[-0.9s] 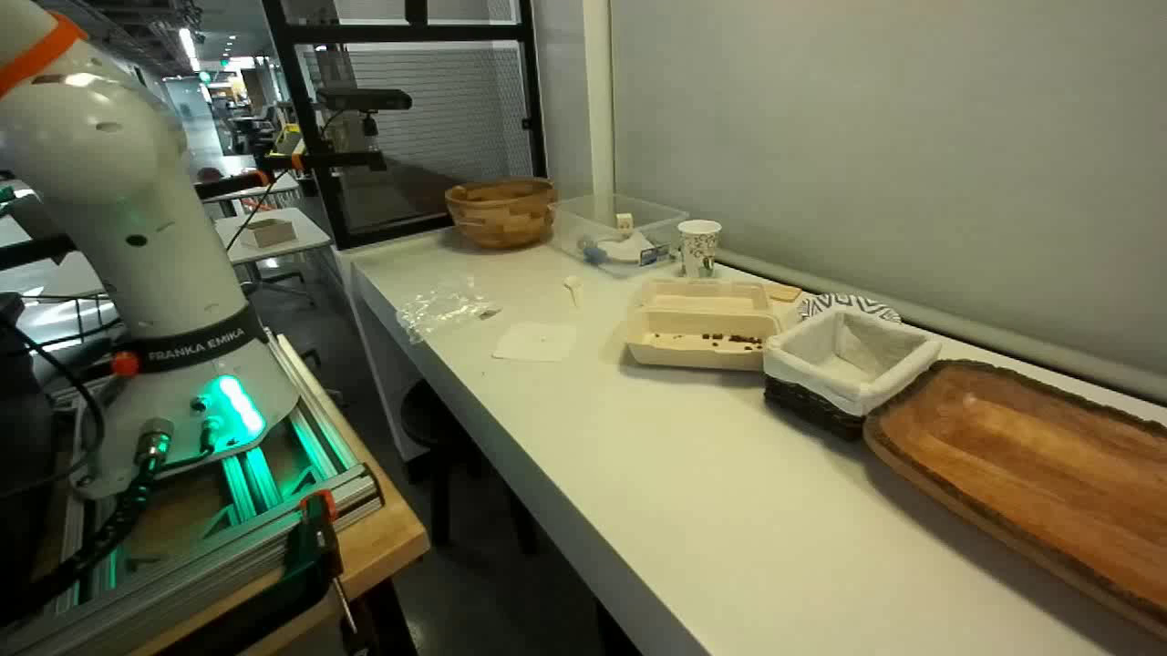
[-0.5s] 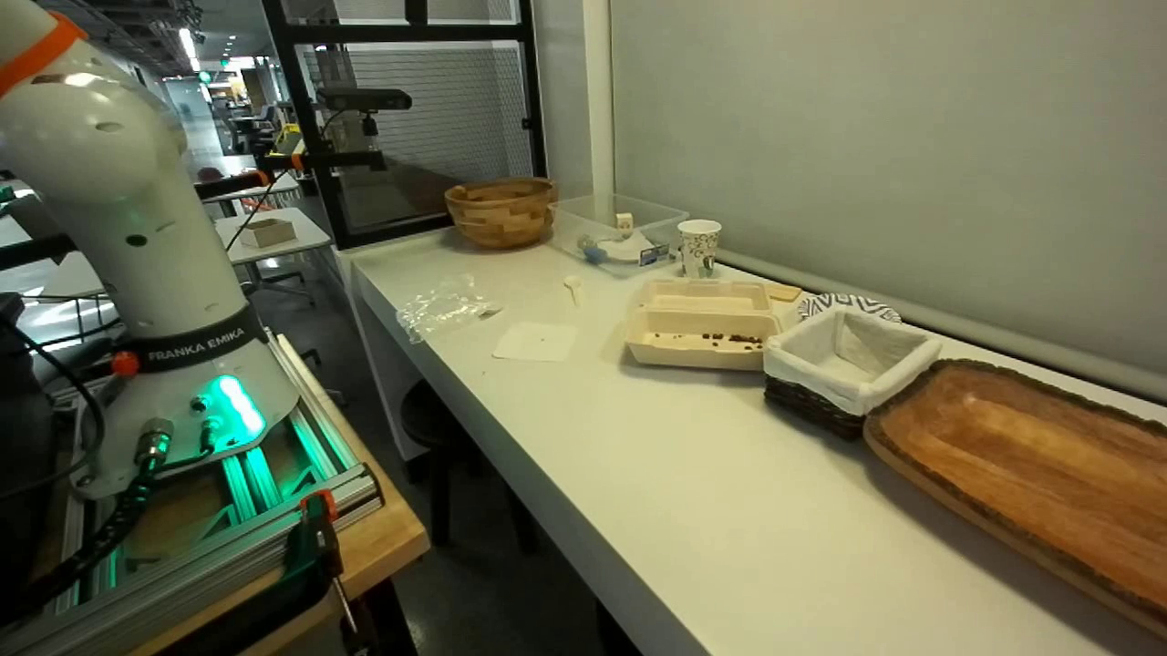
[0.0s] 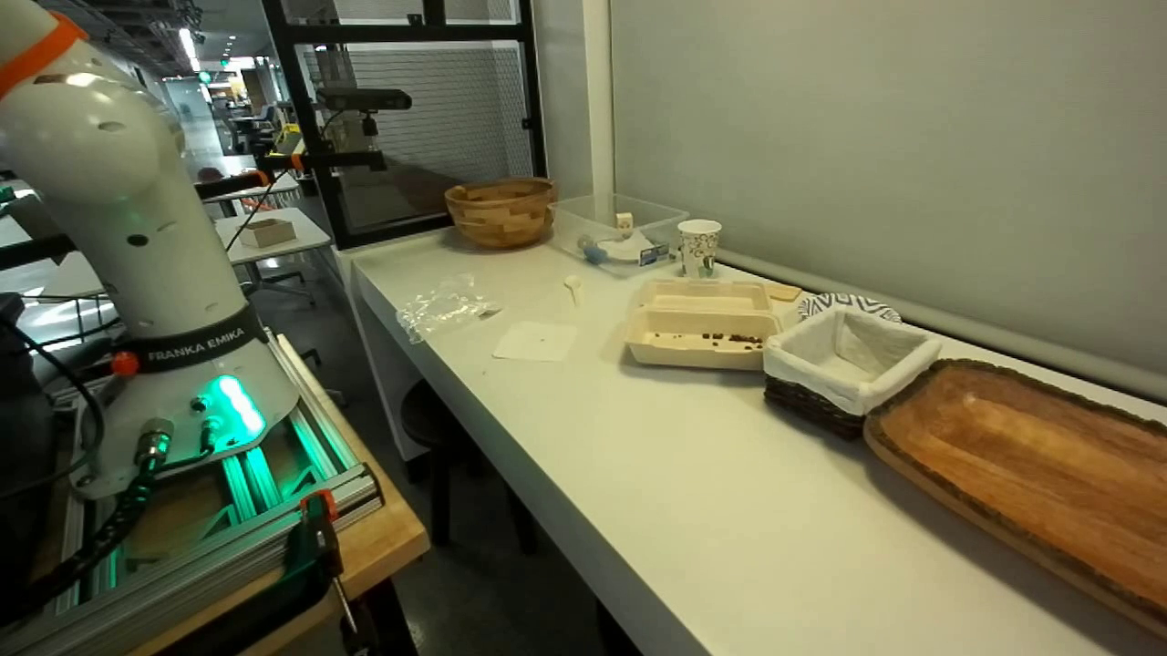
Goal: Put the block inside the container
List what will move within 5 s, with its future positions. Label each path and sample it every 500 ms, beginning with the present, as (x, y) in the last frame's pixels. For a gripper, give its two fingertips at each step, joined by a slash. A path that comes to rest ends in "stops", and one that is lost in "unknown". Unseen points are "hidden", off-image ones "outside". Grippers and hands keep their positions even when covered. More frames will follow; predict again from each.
gripper: outside/(441, 26) (541, 70)/(511, 83) (581, 112)/(569, 110) (597, 143)/(591, 132) (600, 172)/(594, 158) (602, 171)/(596, 158) (618, 200)/(611, 185) (628, 221)/(622, 205) (630, 226)/(626, 214) (619, 219)/(619, 213) (631, 188)/(634, 182)

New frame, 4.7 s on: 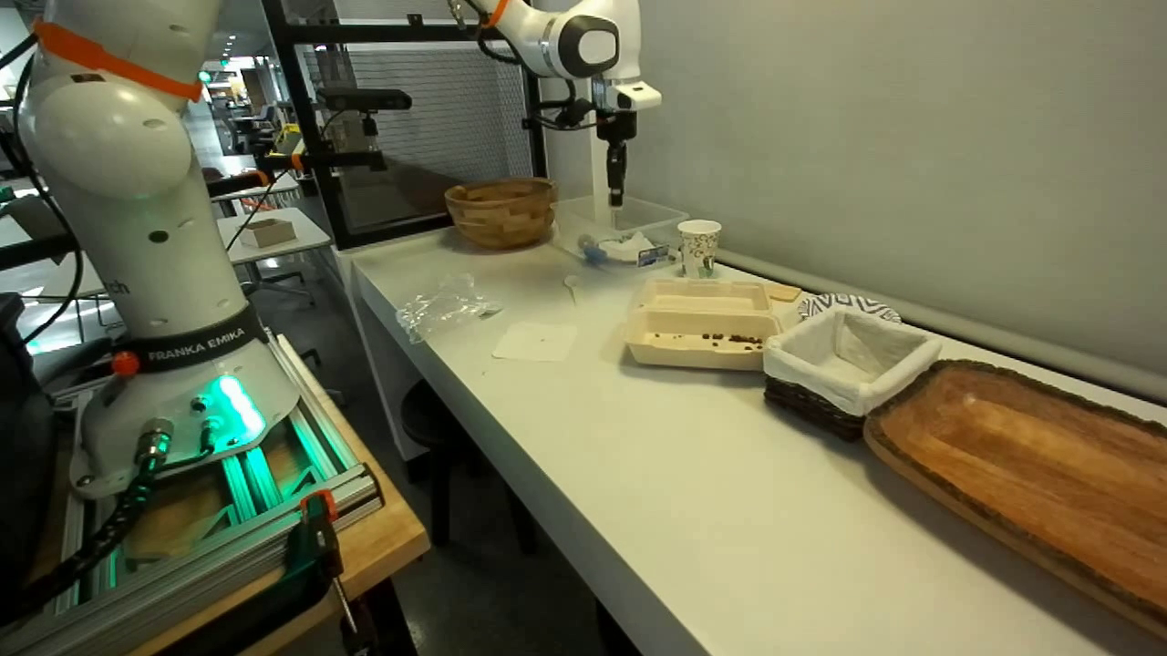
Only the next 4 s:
small wooden block: (616, 210) (654, 216) (691, 222) (707, 246) (722, 269) (735, 291) (735, 302) stops
gripper: (618, 204)/(619, 198) (647, 189)/(653, 183) (685, 227)/(696, 219) (711, 252)/(722, 242) (722, 274)/(732, 263) (731, 291)/(740, 279) (707, 275)/(725, 255) (649, 191)/(659, 181) (607, 157)/(606, 158)

